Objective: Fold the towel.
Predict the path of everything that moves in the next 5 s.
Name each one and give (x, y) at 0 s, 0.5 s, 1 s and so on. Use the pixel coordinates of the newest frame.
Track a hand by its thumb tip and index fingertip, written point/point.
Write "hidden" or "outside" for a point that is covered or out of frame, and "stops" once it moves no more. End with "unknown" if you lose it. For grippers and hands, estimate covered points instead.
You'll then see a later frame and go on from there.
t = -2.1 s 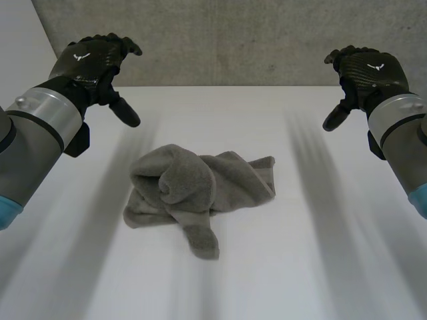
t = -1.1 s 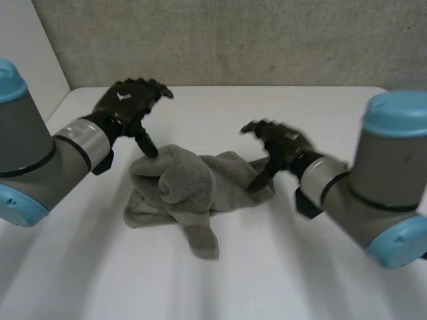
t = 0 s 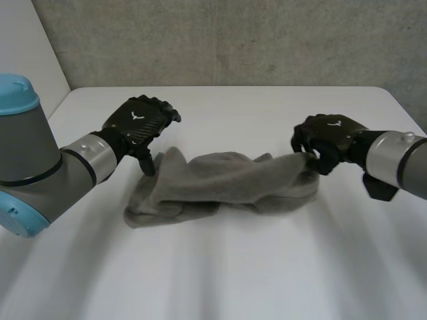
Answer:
grey towel: (219, 185) (224, 198) (225, 204) (219, 207) (214, 205) (209, 191) (205, 180) (199, 179) stops
left hand: (151, 173)/(179, 120) (168, 197)/(199, 146) (166, 208)/(191, 164) (155, 206)/(175, 172) (143, 206)/(160, 175) (129, 211)/(145, 170) (119, 212)/(136, 164) (128, 197)/(148, 155) (130, 203)/(153, 172) (131, 198)/(151, 174) (132, 194)/(150, 176)
right hand: (312, 166)/(297, 151) (312, 207)/(295, 194) (319, 218)/(301, 205) (314, 215)/(297, 203) (307, 214)/(290, 199) (297, 214)/(278, 194) (288, 214)/(269, 190) (287, 217)/(270, 195) (286, 220)/(270, 202) stops

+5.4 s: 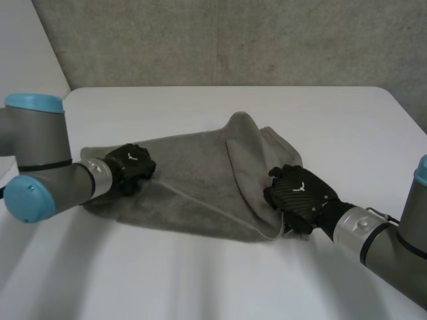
grey towel: (198, 179) (195, 177) (192, 176) (189, 173) (180, 168) (189, 174) (193, 167) (198, 138) (208, 68) (214, 160) (216, 175)
left hand: (133, 191)/(149, 177) (103, 183)/(116, 170) (72, 174)/(83, 163) (47, 166)/(54, 156) (49, 165)/(56, 153) (61, 167)/(67, 157) (70, 153)/(77, 141) (74, 119)/(81, 104) (68, 48)/(72, 29) (81, 141)/(87, 126) (86, 152)/(93, 138)
right hand: (286, 221)/(271, 203) (286, 221)/(274, 201) (285, 221)/(278, 200) (285, 221)/(282, 199) (290, 182)/(284, 165) (308, 219)/(300, 203) (313, 173)/(303, 159) (319, 113)/(308, 100) (332, 44)/(323, 28) (341, 152)/(328, 138) (324, 147)/(309, 134)

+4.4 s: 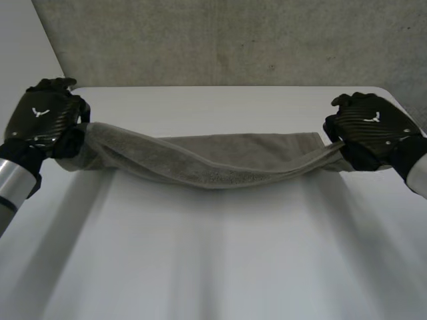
grey towel: (213, 157) (216, 172) (213, 173) (212, 172) (211, 172) (211, 173) (210, 173) (224, 177) (234, 179) (244, 180) (270, 184)
left hand: (79, 139)/(86, 123) (85, 150)/(91, 135) (95, 150)/(99, 138) (100, 151)/(107, 114) (96, 150)/(106, 96) (89, 161)/(101, 102) (85, 191)/(91, 143) (74, 196)/(74, 150) (76, 193)/(76, 144) (85, 188)/(87, 135) (87, 190)/(89, 136)
right hand: (345, 153)/(332, 139) (327, 148)/(313, 135) (308, 145)/(296, 133) (312, 145)/(292, 110) (322, 164)/(297, 118) (334, 193)/(307, 150) (337, 198)/(322, 180) (358, 199)/(346, 187) (372, 198)/(361, 186) (383, 180)/(373, 168) (381, 133)/(365, 115)

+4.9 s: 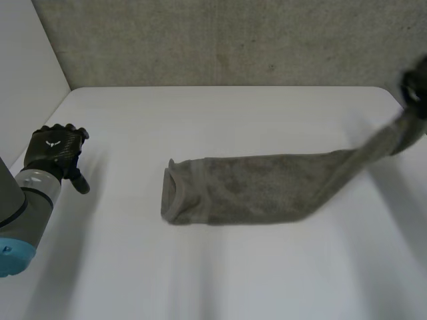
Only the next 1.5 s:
grey towel: (276, 184) (247, 184) (242, 184) (242, 184)
left hand: (85, 191)/(87, 137) (93, 187)/(97, 133) (155, 170)/(168, 113) (183, 179)/(206, 137)
right hand: (418, 115)/(407, 100) (233, 209)/(198, 175) (279, 201)/(246, 155) (301, 219)/(273, 166)

